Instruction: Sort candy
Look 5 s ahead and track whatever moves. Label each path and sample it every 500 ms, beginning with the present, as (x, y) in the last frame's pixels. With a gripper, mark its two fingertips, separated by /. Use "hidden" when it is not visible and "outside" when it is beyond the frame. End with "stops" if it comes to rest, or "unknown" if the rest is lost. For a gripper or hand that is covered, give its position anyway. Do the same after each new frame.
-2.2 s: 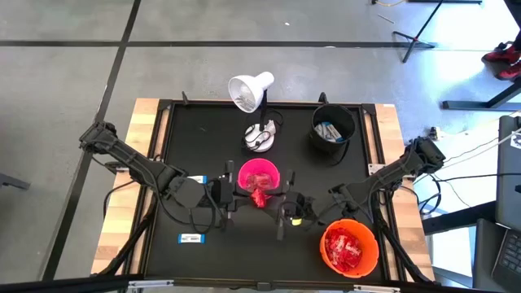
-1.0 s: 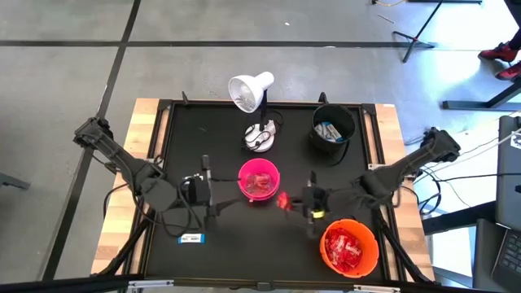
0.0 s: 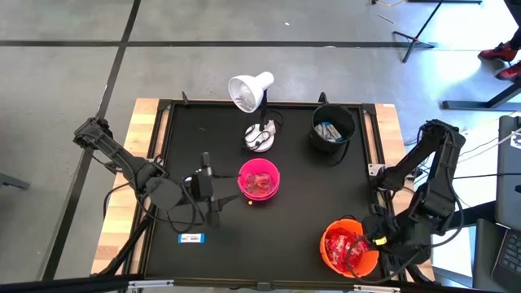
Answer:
blue and white candy pack: (195, 180) (195, 180) (195, 180) (195, 180) (195, 180) hidden (195, 180) (195, 180) (195, 180) (200, 187) (204, 191)
left gripper: (239, 176)/(240, 195) (229, 180)/(232, 198) (219, 187)/(223, 204) (211, 192)/(215, 208) (205, 187)/(211, 203) (202, 179)/(205, 196) (204, 173)/(204, 190) (199, 171)/(198, 186) (198, 175)/(197, 186) (202, 183)/(201, 191) (204, 187)/(206, 195)
right gripper: (356, 241)/(357, 245) (357, 242)/(358, 246) (357, 242)/(359, 248) (358, 240)/(361, 252) (359, 241)/(365, 257) (356, 238)/(363, 257) (343, 228)/(346, 247) (331, 225)/(335, 244) (312, 195)/(310, 210) (308, 198)/(306, 212) (307, 198)/(305, 212)

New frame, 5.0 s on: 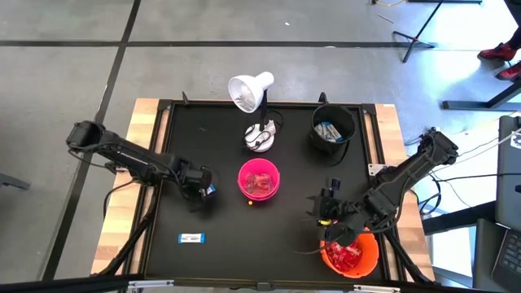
blue and white candy pack: (204, 191) (207, 192) hidden (225, 190) (240, 194) (246, 195) (255, 196) (269, 182) (275, 181) (276, 182) (282, 178)
left gripper: (204, 187)/(206, 195) (206, 188)/(209, 195) (208, 190)/(211, 198) (222, 189)/(225, 194) (238, 194)/(239, 197) (242, 196)/(243, 199) (250, 197)/(251, 200) (264, 185)/(266, 188) (270, 184)/(272, 187) (270, 184)/(272, 188) (265, 183)/(268, 193)
right gripper: (307, 198)/(305, 212) (307, 198)/(305, 212) (306, 195)/(304, 211) (307, 186)/(302, 200) (299, 184)/(293, 199) (279, 179)/(278, 195) (278, 174)/(278, 188) (281, 175)/(280, 188) (280, 171)/(279, 183) (279, 172)/(279, 181) (285, 173)/(285, 176)

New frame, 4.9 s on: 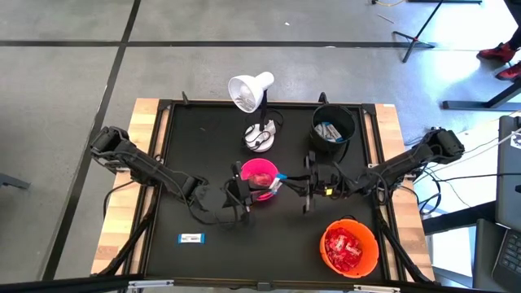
blue and white candy pack: (277, 183) (302, 156) (327, 130) (334, 114) hidden hidden hidden hidden hidden (327, 130) (327, 130)
left gripper: (268, 183)/(271, 192) (253, 183)/(257, 197) (239, 184)/(243, 201) (238, 184)/(241, 202) (239, 183)/(241, 201) (235, 188)/(237, 204) (211, 206)/(214, 223) (200, 229)/(203, 245) (198, 230)/(200, 247) stops
right gripper: (280, 177)/(280, 181) (303, 154)/(304, 156) (326, 131)/(329, 130) (332, 116)/(336, 116) (327, 117)/(330, 119) (319, 119)/(322, 130) (306, 123)/(305, 137) (301, 136)/(299, 151) (300, 138)/(298, 153) stops

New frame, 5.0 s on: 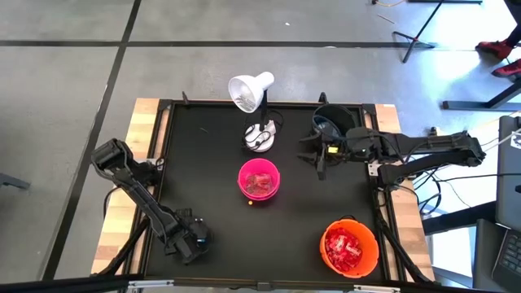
blue and white candy pack: (191, 238) (214, 219) (228, 187) (241, 178) (248, 177) (252, 176) (252, 175) (257, 170) (284, 147) (337, 120) (334, 124)
left gripper: (197, 234)/(198, 243) (212, 217)/(215, 224) (227, 186)/(231, 190) (239, 178)/(242, 181) (245, 177)/(248, 180) (248, 177)/(252, 181) (247, 176)/(254, 183) (244, 176)/(253, 189) (234, 183)/(240, 198) (232, 190)/(235, 204) (234, 188)/(238, 201)
right gripper: (298, 140)/(296, 155) (287, 149)/(285, 164) (262, 162)/(260, 179) (254, 163)/(249, 178) (253, 164)/(248, 177) (251, 168)/(248, 176) (251, 172)/(249, 176) (256, 168)/(254, 171) (285, 146)/(283, 150) (335, 120)/(335, 124) (332, 123)/(332, 127)

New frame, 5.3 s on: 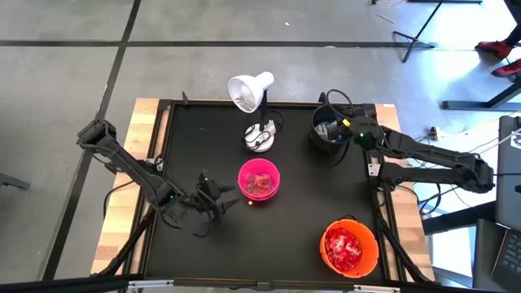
small yellow candy: (250, 203) (250, 203) (250, 203) (250, 203) hidden hidden hidden (261, 226) (273, 218) stops
left gripper: (236, 187)/(240, 199) (241, 197)/(245, 209) (245, 200)/(249, 209) (248, 199)/(252, 206) (248, 201)/(251, 206) (246, 209)/(248, 212) (248, 222)/(249, 225) (262, 224)/(262, 227) (274, 216)/(274, 220) stops
right gripper: (330, 125)/(331, 129) (326, 122)/(329, 137) (326, 122)/(329, 137) (326, 122)/(329, 137) (326, 123)/(329, 137) (325, 123)/(329, 138) (320, 125)/(323, 140) (313, 138)/(316, 153) (317, 160)/(320, 177) (305, 176)/(309, 191) (289, 191)/(294, 203)

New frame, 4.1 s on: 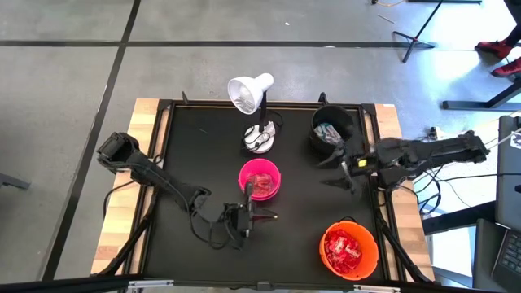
small yellow candy: (275, 216) (275, 217) (274, 217) (274, 217) (273, 217) (270, 223) (263, 220) (246, 209) (232, 202) hidden hidden
left gripper: (276, 215)/(276, 218) (275, 215)/(275, 218) (275, 215)/(275, 219) (274, 216)/(274, 219) (274, 216)/(274, 219) (273, 213)/(272, 222) (267, 213)/(266, 221) (247, 207)/(247, 211) (231, 201)/(232, 205) (233, 206)/(234, 210) (234, 210)/(236, 214)
right gripper: (318, 164)/(321, 181) (302, 179)/(306, 194) (286, 194)/(291, 206) (270, 209)/(277, 218) (270, 211)/(275, 217) (270, 211)/(273, 215) (273, 214)/(276, 218) (271, 215)/(274, 219) (268, 214)/(271, 217) (269, 216)/(272, 219) (270, 217)/(273, 221)

